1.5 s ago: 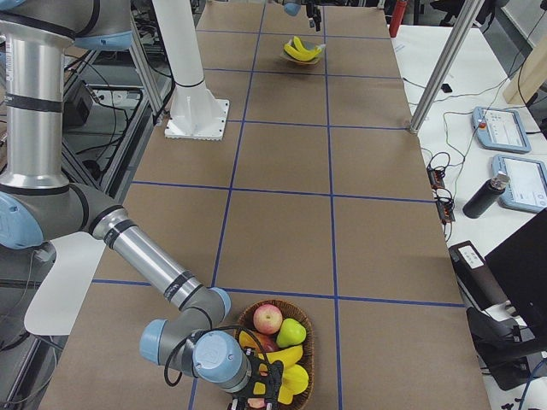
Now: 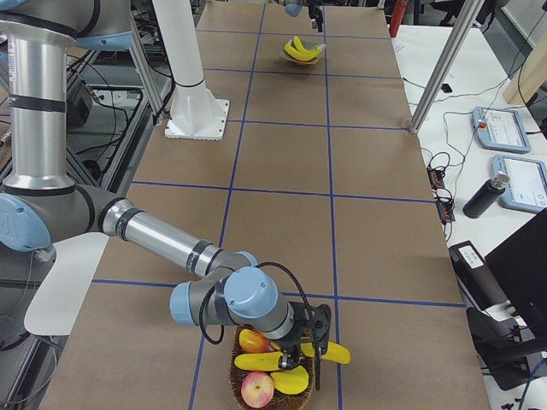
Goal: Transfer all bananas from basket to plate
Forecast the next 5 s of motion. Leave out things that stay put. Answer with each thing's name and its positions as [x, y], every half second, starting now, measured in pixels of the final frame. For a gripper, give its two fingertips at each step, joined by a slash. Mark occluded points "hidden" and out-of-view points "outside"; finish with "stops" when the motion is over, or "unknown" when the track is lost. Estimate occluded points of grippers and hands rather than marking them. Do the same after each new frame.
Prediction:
yellow banana: [320, 350] [333, 269] [347, 188] [349, 127] [338, 91] [326, 59] [310, 46] [301, 40] [297, 40] stops
robot's left gripper: [320, 35]/[315, 31] [330, 35]/[327, 30] [323, 47]/[323, 37] [317, 53]/[320, 40] [313, 55]/[317, 41] [309, 52]/[316, 36] [309, 51]/[317, 34] [307, 49]/[316, 32] [300, 49]/[309, 32] [297, 51]/[304, 38] [298, 50]/[302, 42]
robot's right gripper: [304, 339]/[302, 356] [337, 257]/[334, 272] [350, 171]/[346, 184] [349, 105]/[345, 118] [340, 70]/[337, 82] [320, 52]/[318, 64] [302, 38]/[301, 49] [290, 34]/[288, 45] [286, 34]/[285, 45] [286, 34]/[285, 45] [284, 25]/[283, 48]

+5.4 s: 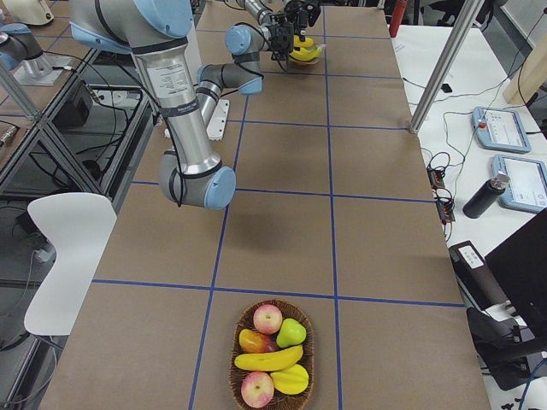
yellow banana: [296, 41] [297, 42] [298, 42] [300, 43] [301, 45] [301, 48] stops
robot's left gripper: [298, 52]/[303, 43] [301, 56]/[303, 50] [307, 55]/[307, 52] [307, 52]/[306, 52] [306, 53]/[304, 54] [306, 53]/[303, 54] [308, 51]/[303, 52] [312, 46]/[307, 46] stops
robot's right gripper: [290, 25]/[290, 51] [321, 61]/[316, 86] [336, 110]/[330, 132] [341, 156]/[339, 178] [343, 183]/[343, 206] [344, 192]/[345, 216] [344, 201]/[346, 226] [332, 243]/[336, 273] [304, 300]/[309, 335] [284, 329]/[289, 365] [275, 340]/[279, 374]

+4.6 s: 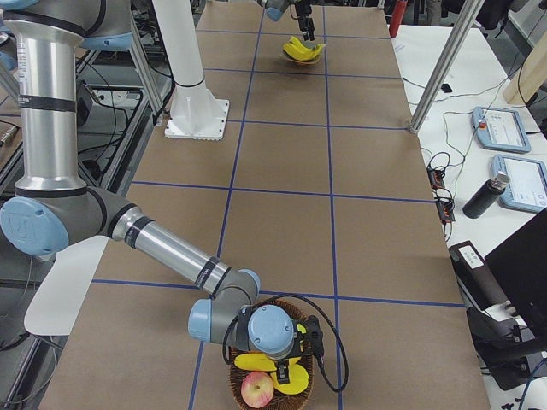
yellow banana: [270, 360] [270, 360] [270, 360] [271, 361] [278, 354] [289, 342] [301, 329] [317, 290] [338, 227] [344, 168] [338, 113]
robot's left gripper: [313, 43]/[307, 43] [313, 43]/[307, 43] [313, 43]/[307, 43] [313, 43]/[307, 43] [313, 43]/[307, 43] [313, 43]/[307, 43] [313, 43]/[307, 43] [315, 44]/[310, 43] [322, 50]/[319, 46] [315, 60]/[315, 50] [304, 63]/[304, 50]
robot's right gripper: [280, 334]/[284, 370] [275, 342]/[279, 374] [274, 345]/[278, 373] [274, 350]/[277, 376] [280, 350]/[284, 366] [290, 341]/[294, 356] [298, 330]/[302, 346] [324, 292]/[327, 308] [343, 229]/[343, 243] [355, 150]/[352, 163] [344, 104]/[342, 116]

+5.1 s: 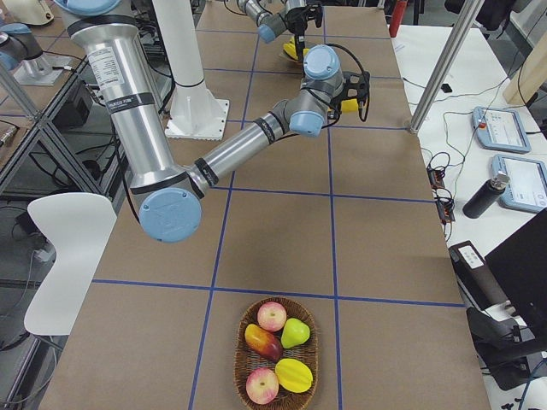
yellow banana: [337, 105] [326, 82] [316, 59] [312, 55] [311, 56] [311, 58] [309, 50] [306, 41] [299, 38] [294, 42] [290, 50]
robot's left gripper: [302, 64]/[302, 50] [293, 68]/[293, 54] [288, 68]/[287, 54] [287, 68]/[286, 54] [287, 67]/[286, 61] [288, 70]/[287, 65] [288, 69]/[287, 66] [290, 52]/[287, 51] [286, 45]/[282, 45] [280, 50]/[276, 50] [278, 55]/[274, 55]
robot's right gripper: [341, 100]/[339, 112] [323, 70]/[322, 82] [310, 56]/[309, 68] [305, 53]/[305, 65] [305, 52]/[304, 64] [310, 48]/[309, 74] [332, 86]/[328, 110] [337, 146]/[334, 168] [335, 196]/[337, 219] [334, 225]/[339, 250] [334, 229]/[339, 255]

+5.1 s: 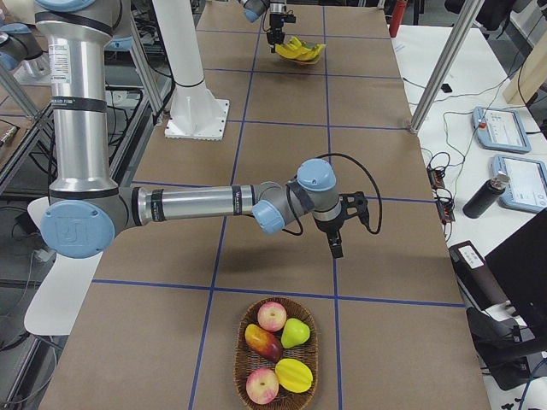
yellow banana: [305, 51] [308, 52] [312, 53] [315, 54] stops
yellow banana: [290, 51] [293, 51] [296, 51] [299, 50] stops
robot's left gripper: [278, 55]/[274, 56] [280, 56]/[276, 56] [283, 54]/[278, 55] [293, 48]/[284, 49] [306, 35]/[298, 37] [312, 27]/[305, 30] [323, 11]/[315, 18] outside/[315, 2] outside outside outside
robot's right gripper: [335, 229]/[339, 255] [335, 229]/[340, 254] [336, 228]/[341, 254] [337, 228]/[342, 253] [336, 228]/[341, 254] [334, 239]/[338, 266] [325, 260]/[329, 289] [314, 271]/[315, 301] [302, 275]/[303, 306] [288, 266]/[287, 296] [285, 267]/[282, 297]

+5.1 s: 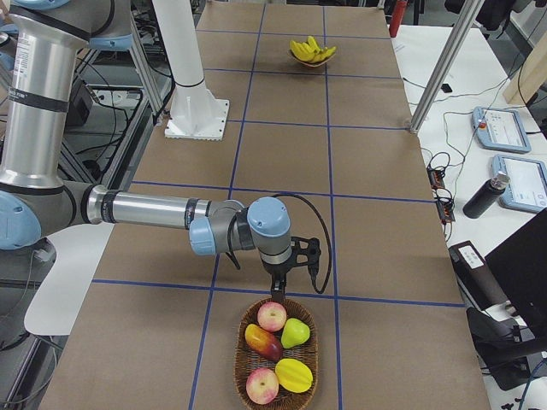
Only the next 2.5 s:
robot's right gripper: [284, 267]/[282, 297] [285, 266]/[283, 296] [282, 254]/[281, 283] stops

